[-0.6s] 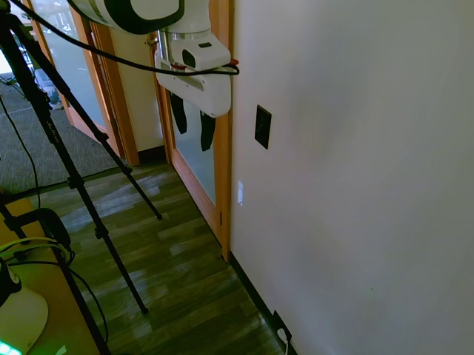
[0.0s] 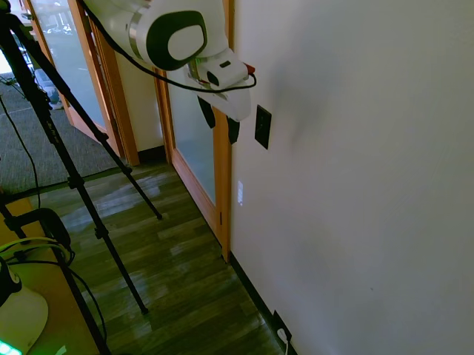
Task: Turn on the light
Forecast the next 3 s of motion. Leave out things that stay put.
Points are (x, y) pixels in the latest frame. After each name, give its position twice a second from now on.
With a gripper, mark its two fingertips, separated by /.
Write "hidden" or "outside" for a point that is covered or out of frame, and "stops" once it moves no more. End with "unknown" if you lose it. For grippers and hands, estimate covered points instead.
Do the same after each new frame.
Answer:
robot gripper: (213, 128)/(232, 143) (243, 124)/(261, 138) (250, 128)/(266, 141) (258, 135)/(262, 138) (255, 131)/(258, 133) (257, 129)/(260, 131) (258, 126)/(261, 129)

